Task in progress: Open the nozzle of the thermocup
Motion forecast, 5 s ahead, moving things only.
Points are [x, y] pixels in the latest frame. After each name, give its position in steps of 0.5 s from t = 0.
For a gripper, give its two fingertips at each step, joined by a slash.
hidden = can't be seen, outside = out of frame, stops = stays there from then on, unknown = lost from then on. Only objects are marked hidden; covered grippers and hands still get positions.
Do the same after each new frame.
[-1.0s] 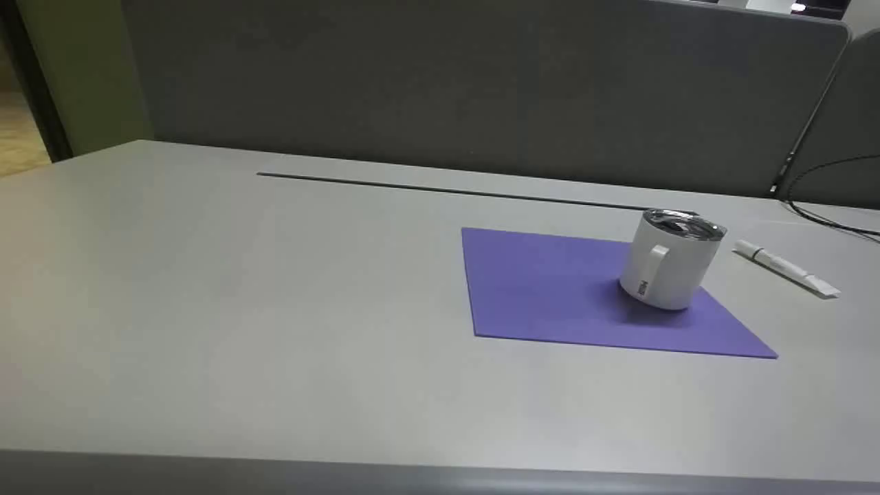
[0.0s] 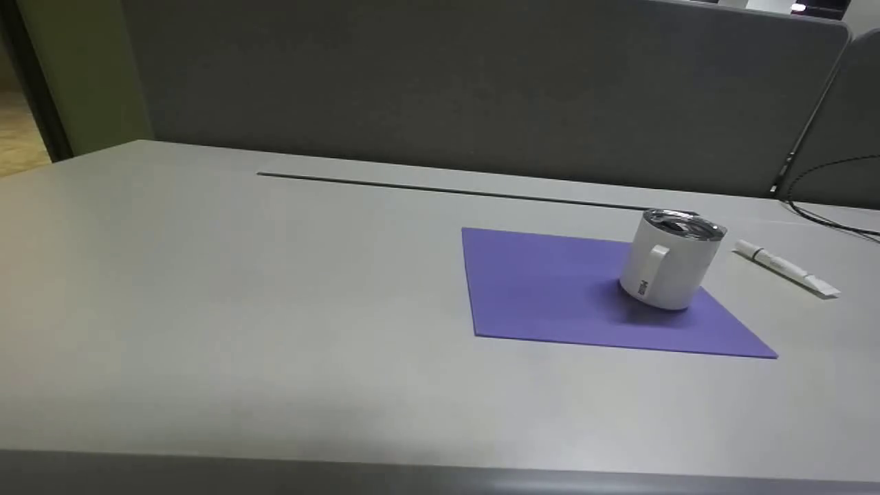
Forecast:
black robot gripper: outside outside outside [686, 111]/[696, 112] [690, 134]/[699, 135] [679, 181]/[687, 183] [675, 204]/[683, 205] [665, 216]/[672, 219] [666, 225]/[673, 226] [675, 225]/[682, 227] [668, 216]/[675, 219]

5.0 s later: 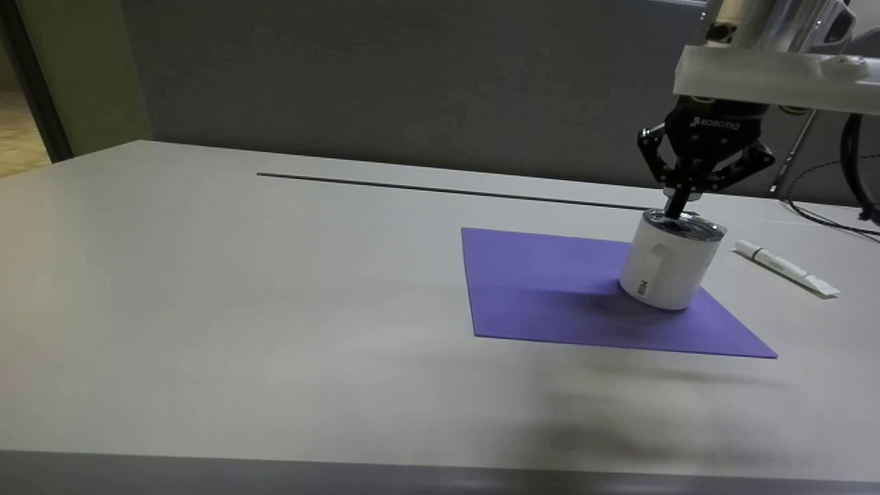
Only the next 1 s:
black robot gripper: [668, 216]/[675, 219] [662, 137]/[671, 140] [677, 85]/[708, 88]

